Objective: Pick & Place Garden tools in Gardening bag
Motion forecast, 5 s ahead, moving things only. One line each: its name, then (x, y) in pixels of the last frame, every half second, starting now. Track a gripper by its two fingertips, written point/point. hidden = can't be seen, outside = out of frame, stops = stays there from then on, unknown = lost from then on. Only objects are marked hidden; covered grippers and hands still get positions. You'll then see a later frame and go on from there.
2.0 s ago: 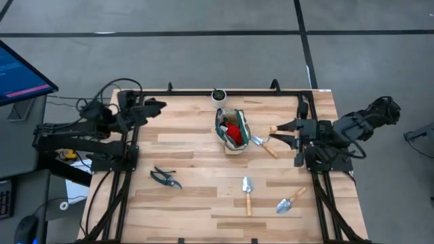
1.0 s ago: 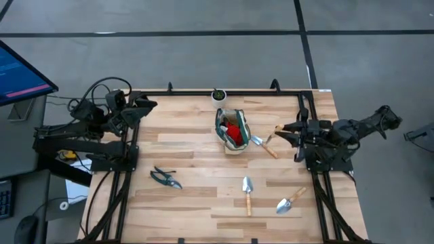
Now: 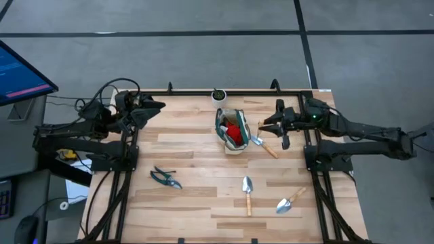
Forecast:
wooden-handled garden trowel: (259, 131) (256, 123) (255, 121) (254, 119) (253, 117) (252, 115) (248, 112) (250, 107) (249, 115) (247, 110) (245, 105)
robot's right gripper: (258, 127)/(258, 124) (256, 119)/(256, 116) (253, 115)/(252, 112) (255, 112)/(254, 109) (255, 112)/(255, 109) (254, 110)/(253, 107) (248, 105)/(248, 103) (250, 102)/(249, 100) (245, 114)/(245, 112) (240, 121)/(239, 119) (244, 101)/(244, 99)

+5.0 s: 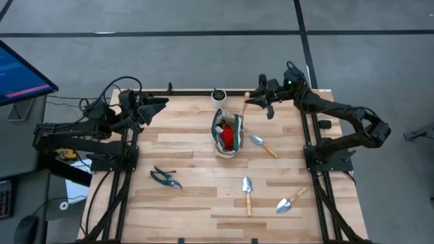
wooden-handled garden trowel: (245, 105) (245, 113) (243, 121) (245, 117) (247, 113) (249, 114) (252, 127) (254, 136) (247, 138) (236, 140) (229, 142)
robot's left gripper: (169, 99)/(166, 104) (168, 96)/(166, 101) (168, 96)/(166, 101) (168, 97)/(166, 101) (174, 98)/(172, 103) (200, 110)/(198, 116) (211, 120)/(210, 130) (212, 131)/(205, 140) (222, 140)/(213, 148) (223, 145)/(213, 153) (220, 152)/(209, 161)
robot's right gripper: (244, 101)/(244, 99) (243, 110)/(243, 107) (241, 119)/(240, 117) (240, 116)/(239, 114) (246, 113)/(245, 110) (252, 110)/(251, 106) (254, 118)/(252, 115) (262, 133)/(259, 129) (248, 140)/(244, 137) (237, 139)/(233, 136) (233, 138)/(229, 135)

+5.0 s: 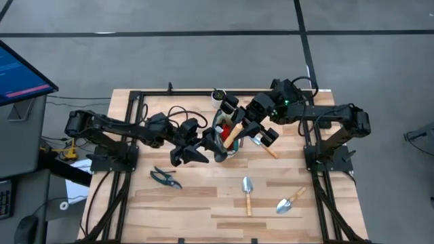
wooden-handled garden trowel: (229, 142) (229, 144) (230, 144) (230, 134) (228, 135) (228, 135) (241, 139) (248, 129) (247, 121) (237, 120) (234, 114)
robot's left gripper: (220, 152)/(209, 161) (217, 157)/(208, 163) (218, 153)/(209, 159) (221, 137)/(212, 142) (216, 139)/(205, 143) (217, 141)/(207, 145) (212, 119)/(202, 123) (203, 95)/(196, 101) (209, 96)/(205, 103) (210, 101)/(205, 104) (210, 113)/(204, 113)
robot's right gripper: (233, 138)/(229, 135) (234, 139)/(230, 136) (239, 135)/(235, 133) (236, 126)/(232, 123) (234, 127)/(230, 124) (234, 128)/(230, 125) (250, 135)/(246, 132) (253, 124)/(251, 120) (257, 117)/(256, 113) (236, 124)/(235, 119) (236, 117)/(235, 111)

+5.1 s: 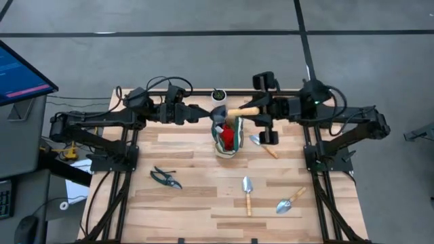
wooden-handled garden trowel: (235, 113) (231, 112) (226, 112) (227, 112) (228, 110) (227, 105) (229, 106) (229, 115) (225, 132) (223, 146) (223, 148)
robot's left gripper: (210, 113)/(204, 113) (209, 115)/(201, 114) (208, 116)/(202, 115) (205, 116)/(205, 116) (205, 113)/(205, 113) (205, 105)/(205, 105) (208, 104)/(208, 104) (211, 113)/(211, 113) (209, 129)/(209, 129) (208, 142)/(208, 142) (207, 142)/(207, 142)
robot's right gripper: (241, 114)/(240, 109) (237, 114)/(237, 109) (233, 114)/(232, 109) (233, 114)/(232, 109) (225, 115)/(223, 105) (234, 117)/(230, 100) (259, 119)/(258, 106) (270, 128)/(271, 120) (247, 127)/(249, 116) (214, 134)/(215, 123) (211, 144)/(212, 134)

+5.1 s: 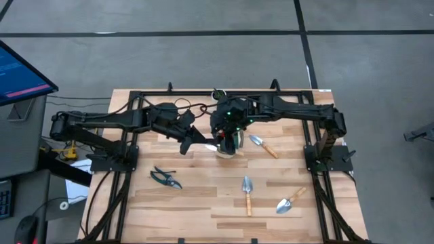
wooden-handled garden trowel: (223, 148) (223, 147) (223, 147) (223, 146) (224, 138) (239, 110) (250, 96) (251, 99) (247, 103) (247, 111) (247, 115)
robot's left gripper: (207, 142)/(207, 142) (208, 141)/(208, 141) (208, 141)/(208, 141) (209, 140)/(209, 140) (209, 138)/(209, 139) (198, 116)/(199, 121) (195, 96)/(196, 97) (207, 94)/(207, 94) (210, 92)/(210, 92) stops
robot's right gripper: (212, 144)/(212, 134) (212, 143)/(212, 136) (212, 141)/(212, 139) (213, 141)/(213, 141) (214, 136)/(214, 136) (233, 99)/(233, 99) (254, 86)/(254, 86) (253, 98)/(253, 98) (249, 97)/(249, 97) (250, 104)/(250, 104) (254, 107)/(254, 107)

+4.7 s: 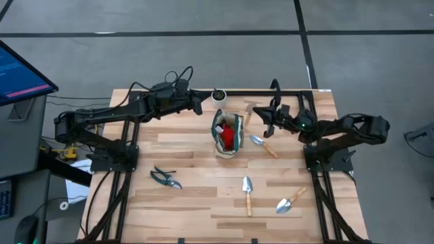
wooden-handled garden trowel: (249, 115) (246, 115) (245, 115) (242, 115) (240, 115) (237, 115) (230, 115) (229, 118) (227, 121) stops
green and beige gardening bag: (228, 134) (228, 134) (228, 134) (226, 134) (226, 134) (225, 134) (222, 134) stops
robot's left gripper: (211, 93)/(211, 93) (210, 95)/(210, 95) (198, 115)/(198, 115) (198, 116)/(199, 116) (207, 123)/(207, 123) stops
robot's right gripper: (253, 107)/(253, 107) (250, 108)/(250, 108) (249, 109)/(249, 109) (243, 108)/(243, 108) (241, 109)/(241, 109) (238, 108)/(238, 108) (232, 107)/(232, 107) (229, 113)/(229, 113) (227, 117)/(227, 117) (227, 121)/(227, 121) (227, 124)/(228, 118)

